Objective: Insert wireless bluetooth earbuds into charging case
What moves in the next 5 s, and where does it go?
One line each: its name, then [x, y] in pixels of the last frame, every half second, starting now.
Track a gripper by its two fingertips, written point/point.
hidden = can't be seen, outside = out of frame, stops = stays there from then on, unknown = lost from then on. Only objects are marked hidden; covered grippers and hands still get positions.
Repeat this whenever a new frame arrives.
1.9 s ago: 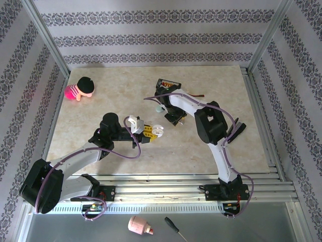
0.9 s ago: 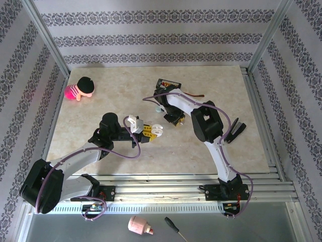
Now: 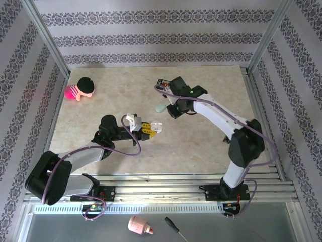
white round earbud charging case: [156, 127] [152, 117] [150, 114] [148, 112] [147, 111] [146, 110] [146, 110] [146, 110] [125, 100] [107, 96] [100, 94]
white wireless earbud: hidden hidden [152, 111] [150, 110] [148, 110] [147, 110] hidden hidden [123, 98] [109, 96] [102, 94]
robot's left gripper: [156, 128]/[156, 130] [152, 119]/[153, 121] [150, 115]/[151, 117] [150, 114]/[151, 115] [148, 112]/[149, 114] [148, 112]/[149, 113] [148, 112]/[149, 114] [148, 112]/[149, 113] [126, 101]/[128, 102] [105, 98]/[106, 98] [100, 96]/[102, 96]
robot's right gripper: [171, 113]/[173, 111] [161, 105]/[163, 104] [152, 109]/[154, 108] [149, 111]/[151, 109] [147, 111]/[149, 110] [147, 110]/[154, 105] [148, 110]/[155, 105] [147, 109]/[156, 105] [147, 115]/[155, 110] [131, 139]/[137, 134] [127, 141]/[131, 138]

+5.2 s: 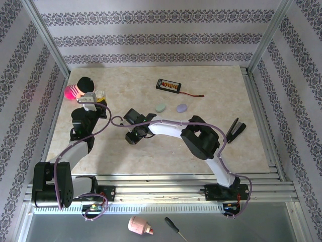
white round earbud charging case: [100, 94] [101, 95] [103, 96] [105, 97] [105, 98] [106, 98] [107, 100] [109, 102] stops
white wireless earbud: [102, 94] [104, 95] [106, 95] [107, 96] [107, 98] [108, 98] [109, 100] [111, 102] stops
robot's left gripper: [101, 96]/[103, 97] [102, 97]/[104, 97] [105, 98]/[107, 98] [106, 98]/[107, 98] [106, 100]/[108, 100] [107, 100]/[108, 100] [109, 102]/[110, 102] [110, 104]/[112, 105] stops
robot's right gripper: [129, 141]/[131, 139] [140, 140]/[142, 138] [154, 144]/[158, 141] [149, 146]/[155, 141] [148, 148]/[154, 144] [155, 140]/[162, 137] [155, 132]/[162, 131] [155, 135]/[162, 134] stops

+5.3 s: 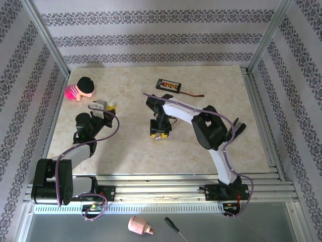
white round earbud charging case: [112, 102] [112, 102] [112, 103] [113, 103] [113, 103] [117, 104] [127, 108] [138, 114] [143, 117] stops
white wireless earbud: [114, 103] [114, 103] [114, 103] [115, 103] [115, 103] [119, 104] [129, 110] [139, 116] [144, 119] [145, 119] hidden
robot's left gripper: [112, 105]/[114, 105] [112, 105]/[114, 105] [113, 105]/[114, 106] [113, 105]/[114, 106] [113, 105]/[114, 106] [115, 105]/[116, 106] [127, 110]/[128, 111] [139, 118]/[140, 119] [144, 118]/[145, 120] stops
robot's right gripper: [153, 137]/[161, 137] [151, 134]/[157, 134] [153, 132]/[160, 133] [153, 135]/[158, 135] [153, 136]/[158, 137] [155, 136]/[158, 136] [155, 127]/[158, 126] [157, 111]/[160, 111] [144, 110]/[147, 108] stops

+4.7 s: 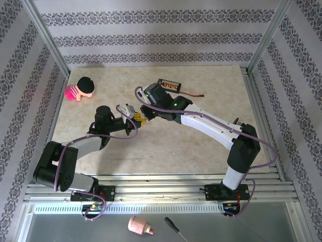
white round earbud charging case: [144, 116] [144, 116] [144, 116] [144, 116] hidden [146, 114] [148, 116] [149, 118] [149, 119] [150, 122] [151, 122]
robot's left gripper: [145, 117]/[146, 118] [145, 116]/[146, 117] [145, 116]/[146, 117] [145, 116]/[146, 117] [146, 115]/[146, 117] [148, 118]/[149, 120] [148, 118]/[148, 120] [148, 117]/[148, 118] [150, 119]/[150, 121] [151, 123]/[151, 125] [151, 123]/[151, 126]
robot's right gripper: [143, 109]/[145, 108] [143, 112]/[145, 110] [143, 112]/[146, 111] [141, 115]/[145, 112] [141, 114]/[150, 109] [149, 108]/[162, 106] [146, 110]/[158, 109] [147, 110]/[159, 109] [149, 119]/[158, 109] [154, 127]/[155, 119] [154, 126]/[154, 123]

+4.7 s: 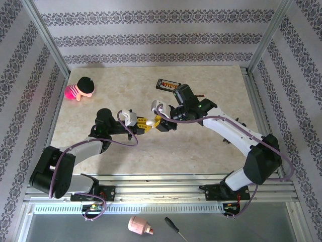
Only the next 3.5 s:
white round earbud charging case: [150, 123] [152, 122] [163, 124] [171, 125] stops
robot's left gripper: [151, 124]/[151, 125] [149, 116]/[152, 128] [146, 118]/[153, 136] [147, 120]/[154, 137] [118, 107]/[134, 117] [97, 114]/[115, 117] [98, 112]/[114, 113] [98, 111]/[114, 113]
robot's right gripper: [154, 127]/[154, 122] [154, 125]/[155, 123] [169, 121]/[171, 120] [173, 126]/[177, 126] [186, 108]/[201, 106] [209, 112]/[227, 112] [208, 109]/[225, 109] [208, 109]/[225, 109]

